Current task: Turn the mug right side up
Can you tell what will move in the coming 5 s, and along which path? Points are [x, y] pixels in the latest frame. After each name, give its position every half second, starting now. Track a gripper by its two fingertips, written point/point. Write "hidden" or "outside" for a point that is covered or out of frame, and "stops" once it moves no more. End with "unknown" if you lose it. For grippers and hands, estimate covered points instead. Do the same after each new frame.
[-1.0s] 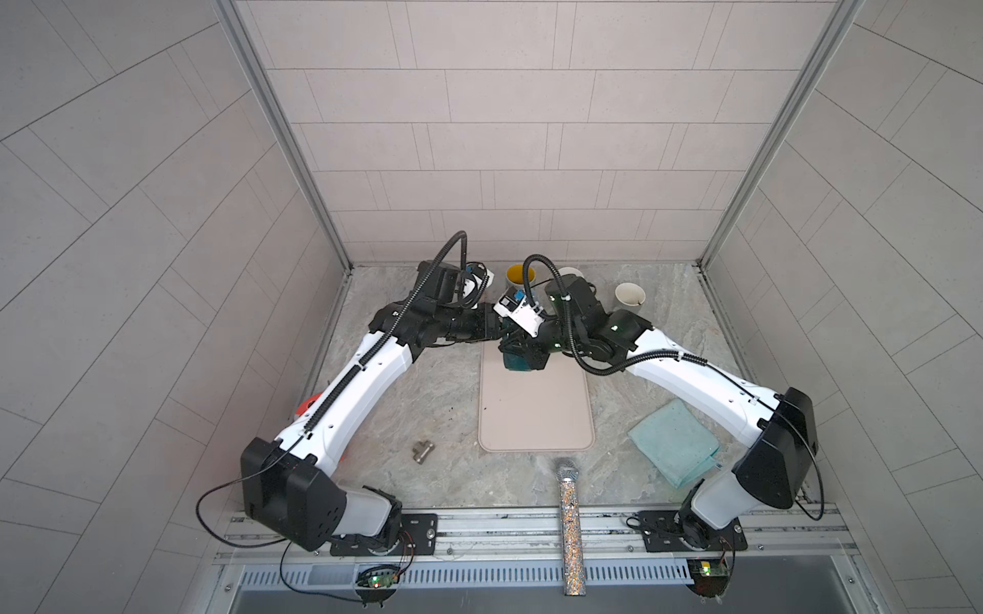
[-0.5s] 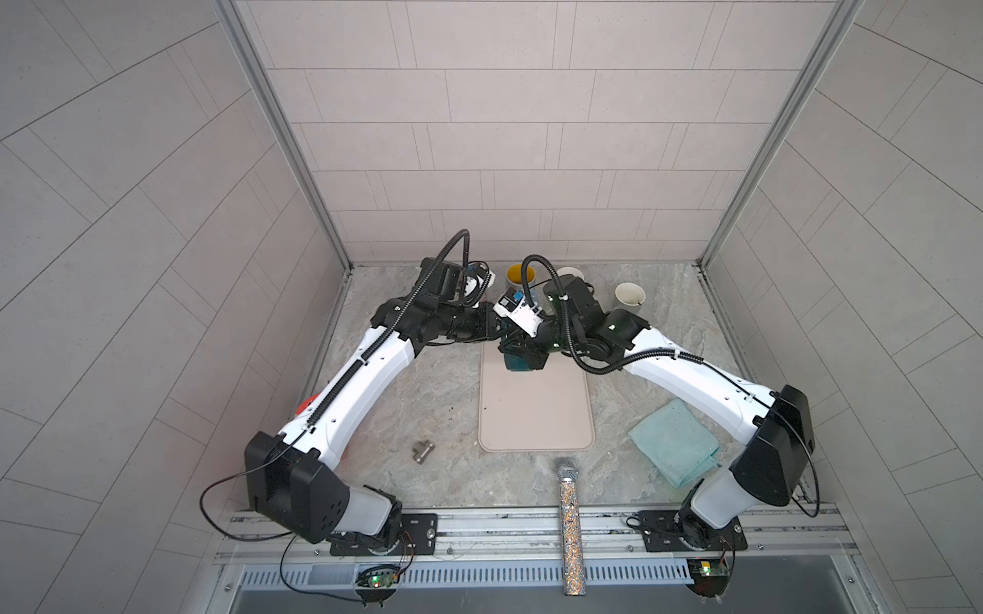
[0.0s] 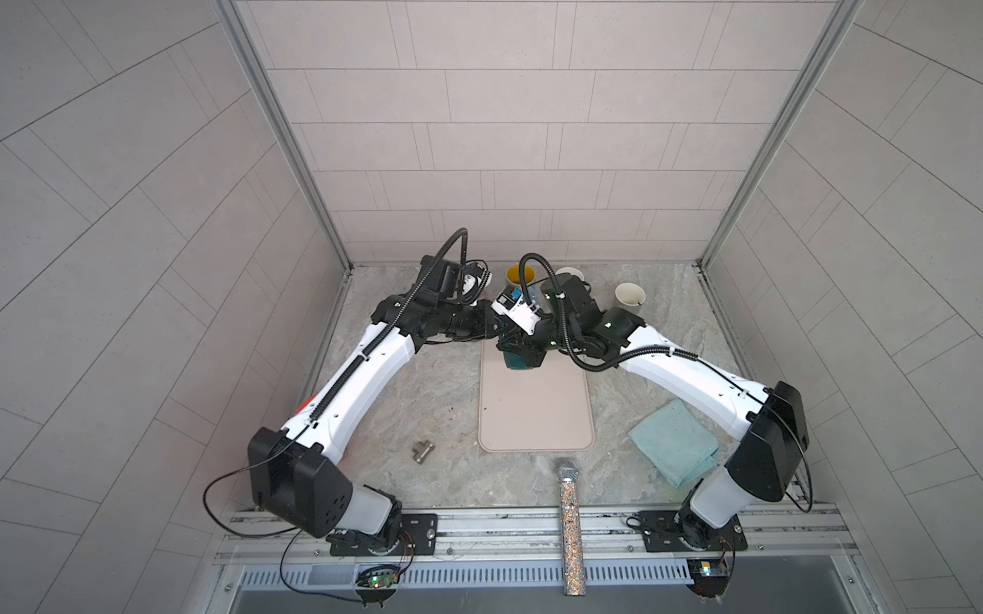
dark green mug: [516, 344] [515, 342] [506, 344] [483, 345] [421, 340] [382, 327] [379, 315] [384, 307] [388, 301] [385, 303] [382, 306]
left gripper: [507, 330]/[507, 324] [505, 330]/[505, 324] [498, 333]/[498, 327] [478, 334]/[476, 328] [421, 332]/[413, 328] [388, 329]/[380, 330] [386, 321]/[379, 323] stops
right gripper: [498, 345]/[518, 355] [496, 344]/[518, 352] [499, 341]/[515, 350] [516, 345]/[525, 339] [522, 344]/[531, 336] [528, 336]/[538, 328] [534, 329]/[543, 323] stops

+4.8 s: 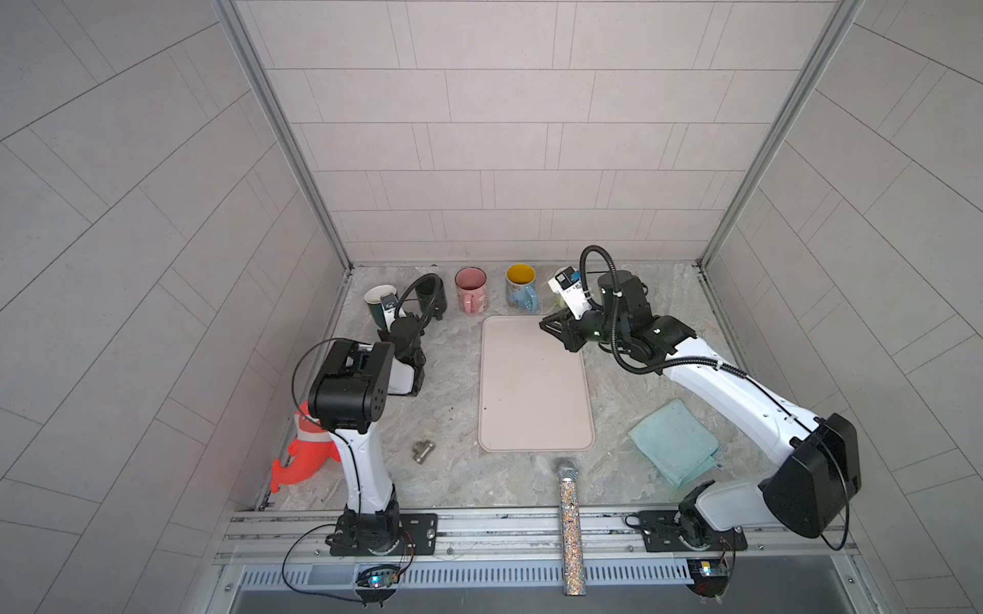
left gripper: [392, 316]/[384, 318] [392, 318]/[384, 319] [395, 318]/[383, 321] [402, 318]/[378, 325] [407, 321]/[377, 330] [415, 326]/[380, 336] [415, 325]/[373, 336] [412, 327]/[365, 338] [417, 353]/[370, 360] [425, 339]/[376, 346] [425, 341]/[375, 348]
right gripper: [539, 325]/[547, 319] [538, 325]/[545, 319] [538, 325]/[545, 319] [538, 324]/[545, 319] [536, 325]/[544, 319] [538, 330]/[546, 324] [543, 340]/[554, 330] [553, 350]/[566, 337] [588, 349]/[606, 343] [635, 361]/[680, 358] [631, 345]/[679, 342]

